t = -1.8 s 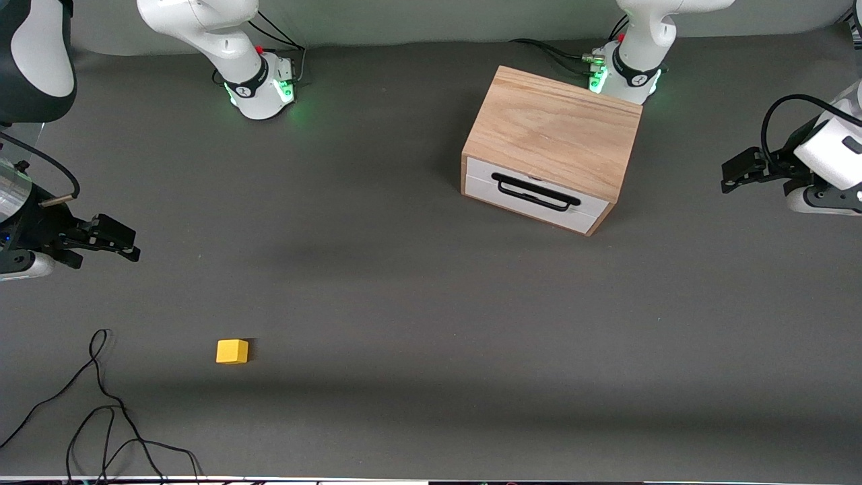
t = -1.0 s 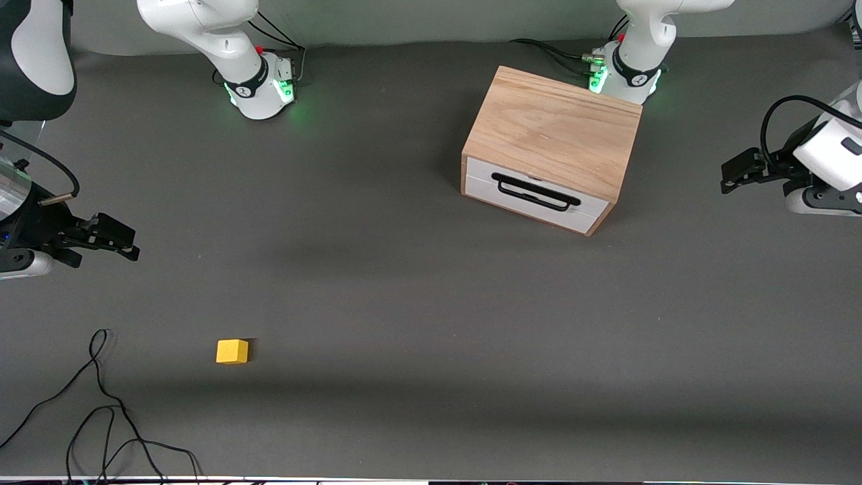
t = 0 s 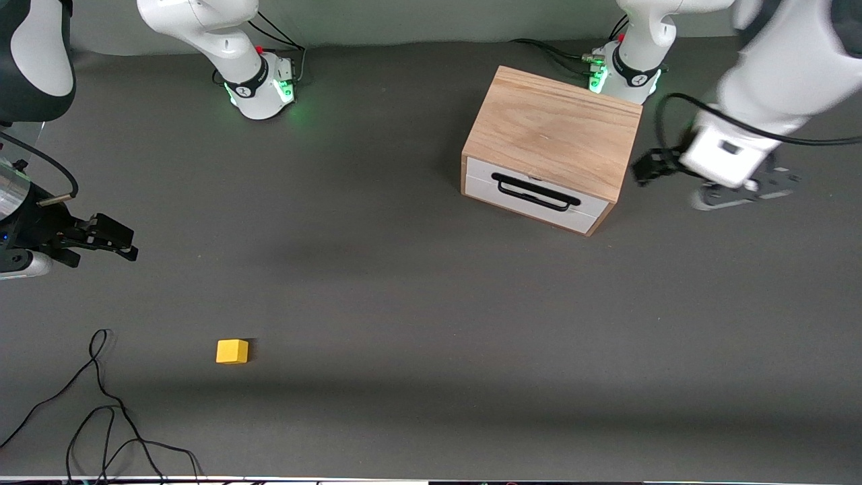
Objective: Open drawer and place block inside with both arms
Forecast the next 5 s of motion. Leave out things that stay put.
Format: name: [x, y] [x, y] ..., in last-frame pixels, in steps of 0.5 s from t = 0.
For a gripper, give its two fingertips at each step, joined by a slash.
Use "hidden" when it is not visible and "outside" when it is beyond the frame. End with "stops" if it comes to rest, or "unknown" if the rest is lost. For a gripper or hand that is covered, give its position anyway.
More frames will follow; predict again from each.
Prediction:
white-fronted wooden drawer: [545, 167] [545, 167] [545, 167] [545, 167] [545, 167] [545, 167] [545, 167] [545, 168] [541, 177] [538, 186] [534, 194]
robot's left gripper: [644, 182]/[696, 170] [560, 178]/[602, 150] [516, 194]/[541, 157] [518, 211]/[539, 176] [518, 226]/[536, 191] [518, 230]/[534, 195] [518, 231]/[534, 196] [517, 236]/[533, 201] [516, 248]/[529, 212] [512, 264]/[524, 227] [508, 272]/[522, 236]
robot's right gripper: [80, 262]/[133, 256] [79, 262]/[132, 256] [78, 262]/[132, 256] [76, 262]/[130, 256] [76, 261]/[130, 256] [79, 263]/[133, 257] [82, 256]/[135, 251] [90, 254]/[142, 249] [93, 253]/[144, 248] stops

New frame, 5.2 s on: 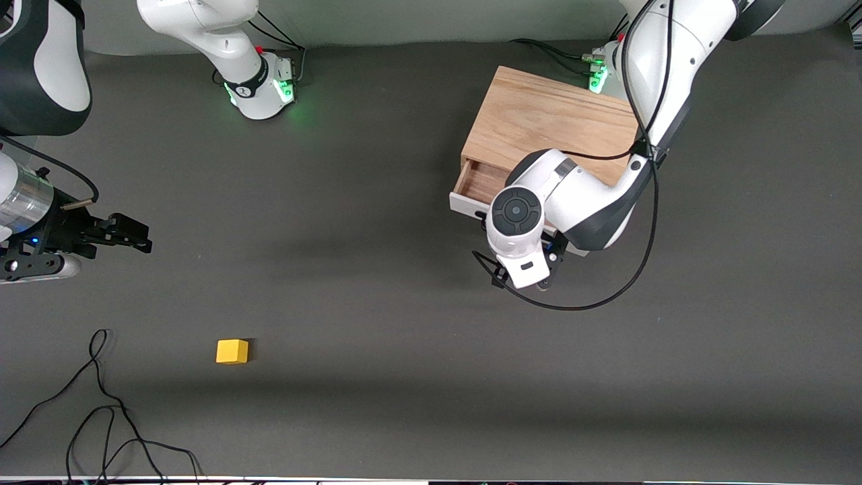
yellow block: [232, 352] [232, 352] [232, 352] [232, 352] [232, 352] [232, 355] [241, 348] [320, 294] [409, 238] hidden hidden
white-fronted wooden drawer: [532, 197] [528, 206] [521, 221] stops
robot's left gripper: [504, 275]/[518, 239] [497, 285]/[512, 250] [488, 305]/[502, 269] [487, 319]/[501, 283] [557, 339]/[573, 297] [655, 286]/[691, 253] [715, 230]/[765, 213] [740, 194]/[795, 187] [745, 193]/[802, 190] [744, 210]/[802, 209] [744, 221]/[802, 221]
robot's right gripper: [97, 253]/[148, 248] [97, 255]/[148, 250] [133, 289]/[179, 285] [170, 325]/[212, 322] [204, 350]/[241, 349] [222, 352]/[249, 351] [227, 356]/[249, 355] [290, 298]/[316, 300] [455, 206]/[481, 212] [473, 213]/[496, 219] [478, 207]/[499, 215]

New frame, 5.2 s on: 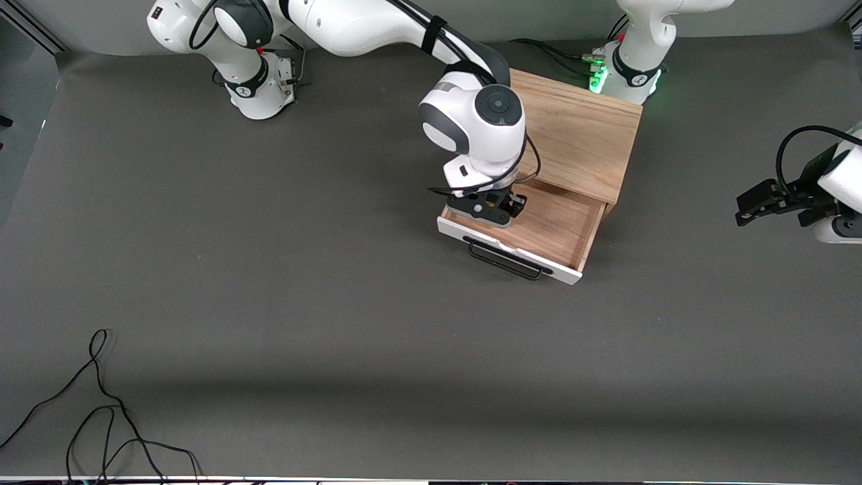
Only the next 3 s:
robot's right gripper: [479, 210]/[500, 218] [483, 212]/[504, 219] [477, 214]/[512, 226] [444, 217]/[487, 228] [276, 249]/[324, 256] [161, 232]/[205, 240] [116, 220]/[161, 224]

